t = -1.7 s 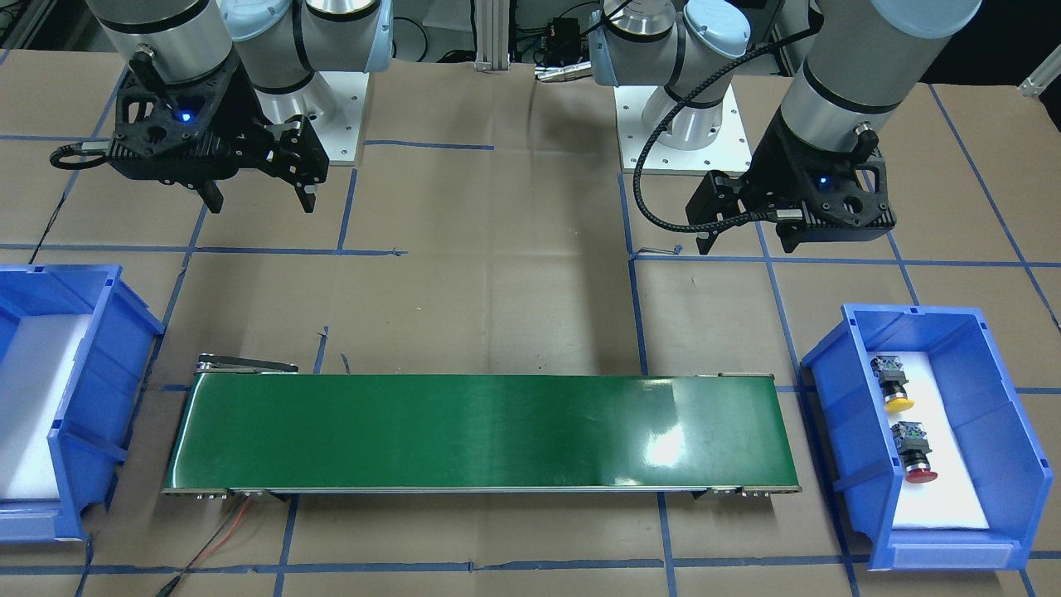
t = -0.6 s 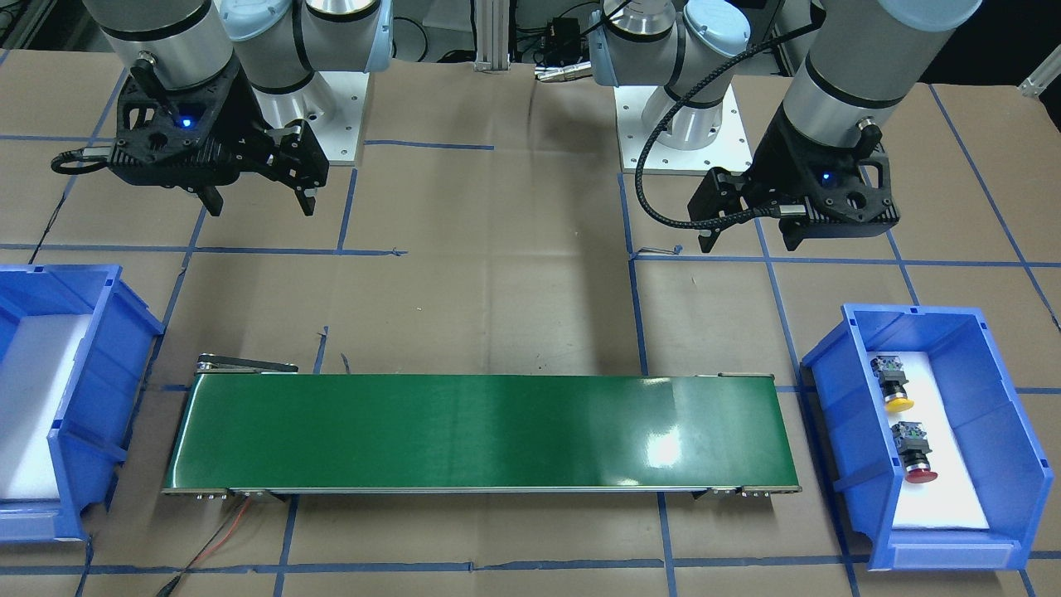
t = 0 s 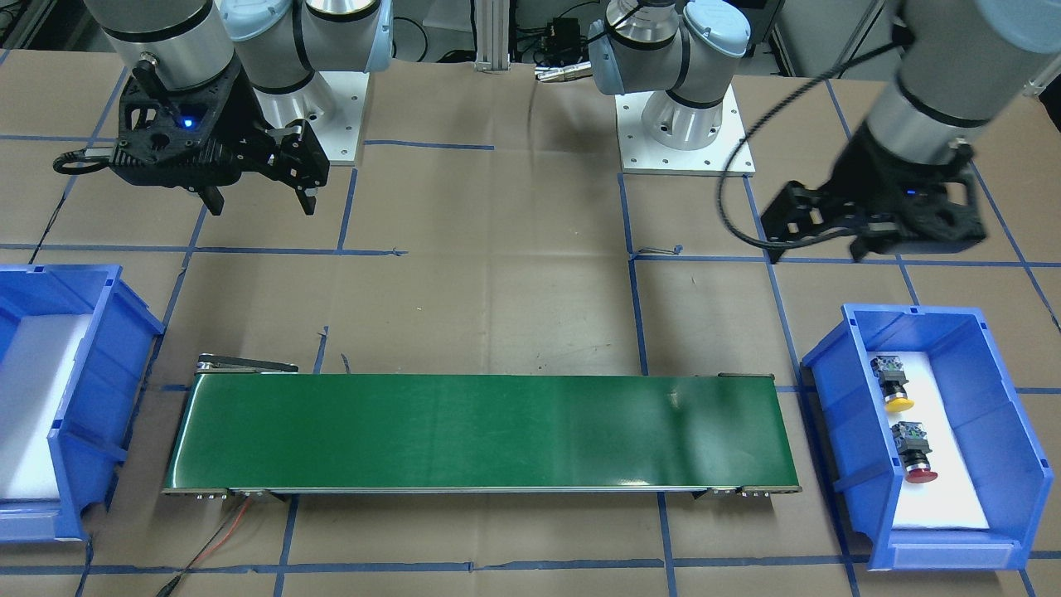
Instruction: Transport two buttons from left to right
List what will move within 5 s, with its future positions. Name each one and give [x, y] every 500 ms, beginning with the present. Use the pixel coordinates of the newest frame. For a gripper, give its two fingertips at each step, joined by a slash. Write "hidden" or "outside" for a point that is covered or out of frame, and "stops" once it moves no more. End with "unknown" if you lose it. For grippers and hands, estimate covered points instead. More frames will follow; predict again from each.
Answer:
yellow push button: [892, 383] [892, 383] [892, 383] [892, 383] [892, 383] [892, 383] [892, 383] [892, 383] [927, 374] [977, 354] [920, 372]
robot's left gripper: [848, 257]/[772, 258] [968, 273]/[897, 271] [1010, 299]/[944, 295] [985, 341]/[922, 338] [957, 381]/[896, 376] [928, 390]/[870, 385] [915, 389]/[860, 385] [910, 391]/[871, 389] [930, 390]/[903, 390] [989, 366]/[960, 364] [991, 368]/[958, 365]

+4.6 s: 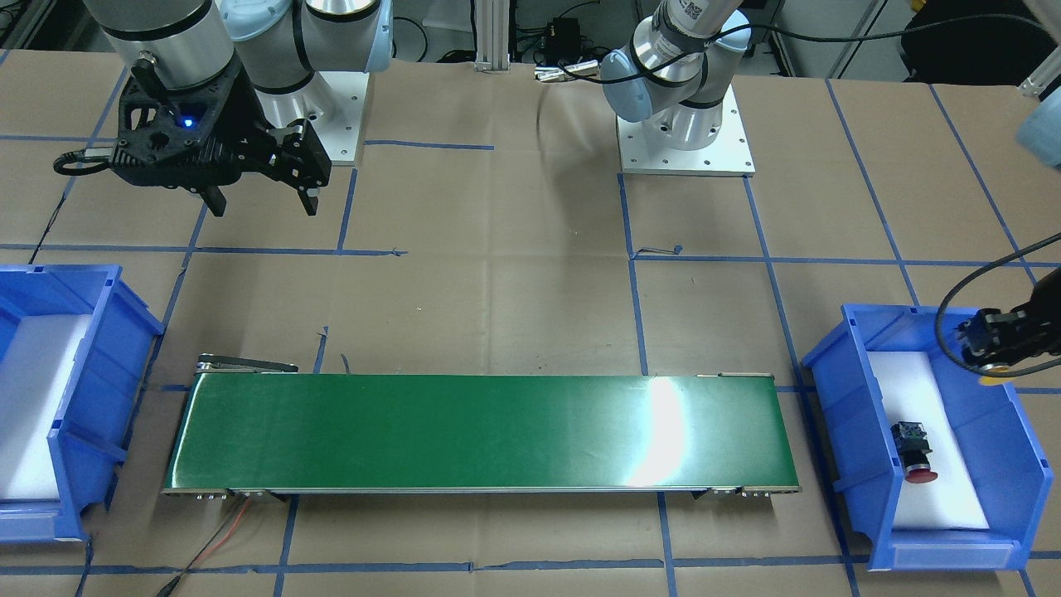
yellow push button: [986, 350] [909, 376] [832, 402] [762, 425] [734, 427] [713, 429] [695, 429] [679, 429] [661, 429] [644, 429] [628, 429]
robot's left gripper: [997, 362]/[967, 361] [979, 372]/[946, 369] [851, 392]/[819, 390] [774, 439]/[743, 440] [745, 434]/[717, 435] [764, 428]/[705, 432] [795, 392]/[725, 396] [865, 364]/[787, 368] [957, 374]/[879, 373] [1027, 375]/[955, 369] [1023, 415]/[953, 410]

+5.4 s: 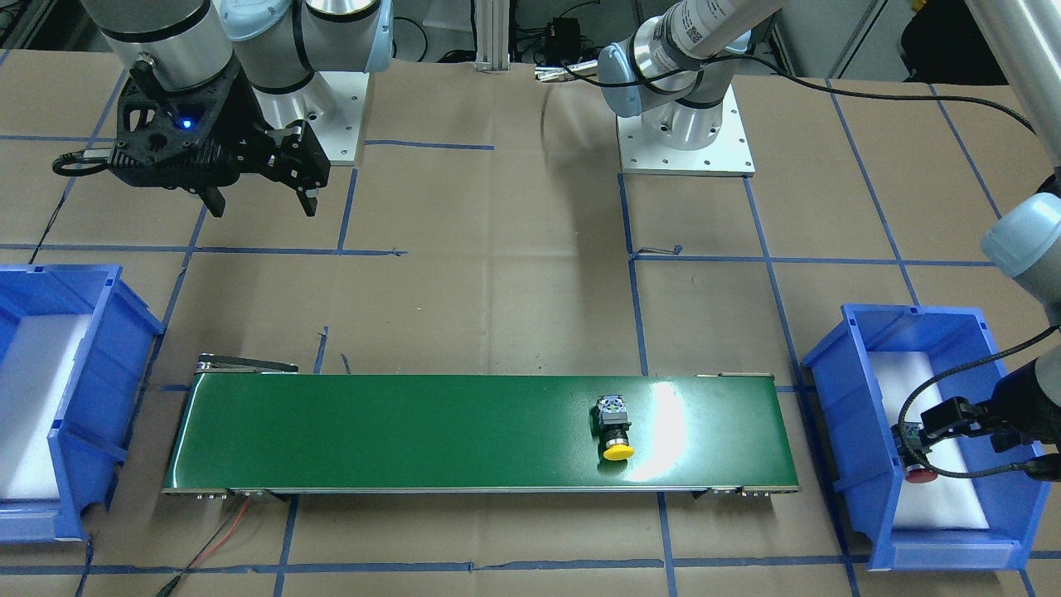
yellow push button: [613, 429] [595, 429] [577, 429] [561, 429] [545, 429] [529, 429] [512, 429] [495, 429] [479, 429] [463, 429] [447, 429]
red push button: [913, 453] [913, 453] [923, 448] [956, 432] [968, 414] [966, 396] [914, 392] [824, 399] [786, 411] [757, 424] [737, 427]
robot's left gripper: [992, 445]/[925, 440] [956, 459]/[895, 455] [939, 461]/[902, 459] [957, 456]/[934, 455] [1005, 409]/[980, 407] [997, 396]/[972, 394] [936, 406]/[911, 404] [837, 408]/[811, 408] [786, 417]/[762, 418] [767, 432]/[744, 433] [771, 431]/[732, 433]

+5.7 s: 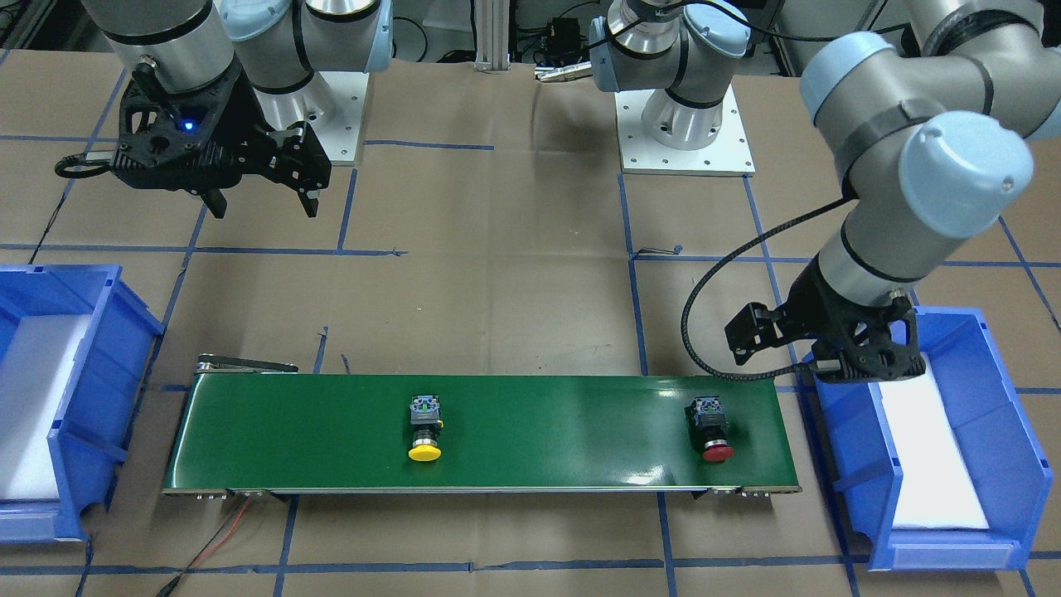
yellow push button: [424, 429] [409, 429] [393, 429] [378, 429] [362, 429] [346, 429] [330, 429] [315, 429] [305, 429] hidden hidden
red push button: [709, 429] [694, 429] [679, 429] [665, 429] [651, 429] [637, 429] [621, 429] [606, 429] [590, 429] [573, 429] [557, 429]
robot's left gripper: [811, 354]/[739, 357] [798, 280]/[722, 280] [789, 255]/[713, 256] [789, 255]/[713, 256] [779, 255]/[703, 256] stops
robot's right gripper: [312, 212]/[228, 212] [313, 215]/[230, 216] [317, 268]/[235, 270] [322, 337]/[243, 338] [326, 372]/[248, 373] [335, 405]/[261, 407] [349, 399]/[280, 400] [351, 427]/[284, 428] [332, 432]/[291, 432] [272, 414]/[240, 412] [102, 384]/[65, 383]

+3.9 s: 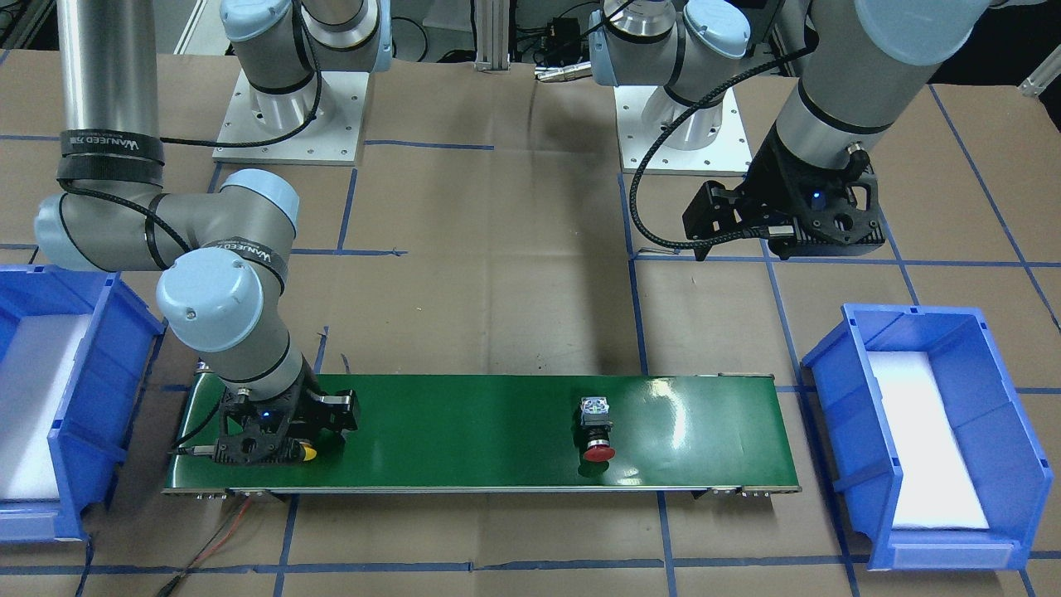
yellow push button: [305, 429] hidden hidden hidden hidden hidden [62, 345] stops
red push button: [595, 429] [578, 429] [561, 429] [545, 429] [527, 429] [510, 429] [492, 429] [475, 429] [458, 429] [440, 429] [423, 429]
robot's right gripper: [344, 432]/[288, 432] [299, 419]/[268, 418] [156, 393]/[121, 390] [3, 364]/outside [16, 355]/outside [73, 354]/[43, 358] [89, 351]/[60, 356] [97, 350]/[55, 356] [83, 351]/[16, 358] [13, 354]/outside [16, 350]/outside

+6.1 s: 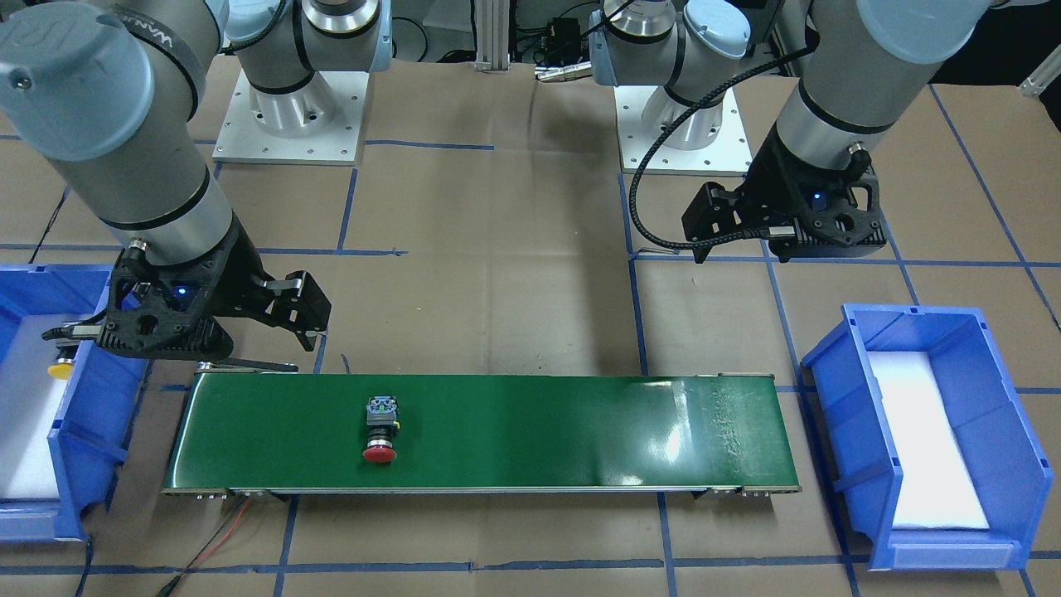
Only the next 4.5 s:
red push button: [381, 429] [362, 430] [343, 431] [317, 429] [252, 416] [186, 403] [139, 393] hidden hidden [17, 415]
robot's right gripper: [309, 342]/[225, 339] [331, 365]/[250, 365] [343, 411]/[268, 411] [350, 433]/[281, 433] [338, 427]/[280, 425] [283, 409]/[252, 406] [122, 375]/[87, 372] outside [6, 390]/outside [40, 398]/[9, 398]

